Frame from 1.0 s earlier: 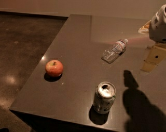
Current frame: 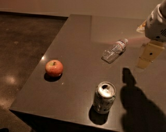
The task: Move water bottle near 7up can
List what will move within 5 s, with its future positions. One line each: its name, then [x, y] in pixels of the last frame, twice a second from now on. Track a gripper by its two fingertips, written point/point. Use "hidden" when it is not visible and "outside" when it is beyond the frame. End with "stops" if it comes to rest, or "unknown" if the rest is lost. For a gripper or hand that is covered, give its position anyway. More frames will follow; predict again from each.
clear plastic water bottle: [115, 51] [115, 51] [115, 51] [115, 51] [115, 51] [115, 51] [115, 51] [116, 52] [117, 53] [121, 57] [125, 63]
robot gripper: [137, 31]/[138, 71] [133, 29]/[138, 66] [129, 27]/[138, 61] [126, 25]/[138, 56] [123, 25]/[141, 53] [117, 32]/[137, 56] [113, 36]/[132, 59] [115, 43]/[128, 59] [117, 49]/[124, 58] [121, 51]/[129, 61] [125, 56]/[134, 68]

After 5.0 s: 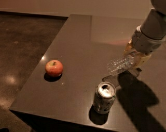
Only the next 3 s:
clear plastic water bottle: [125, 63] [123, 71] [120, 77] [118, 81] [117, 82] [118, 82] [118, 83]
robot gripper: [125, 56]/[134, 68] [124, 65]/[132, 77] [122, 70]/[130, 83] [121, 74]/[128, 87] [120, 75]/[127, 88] [118, 71]/[130, 92] [115, 61]/[138, 99]

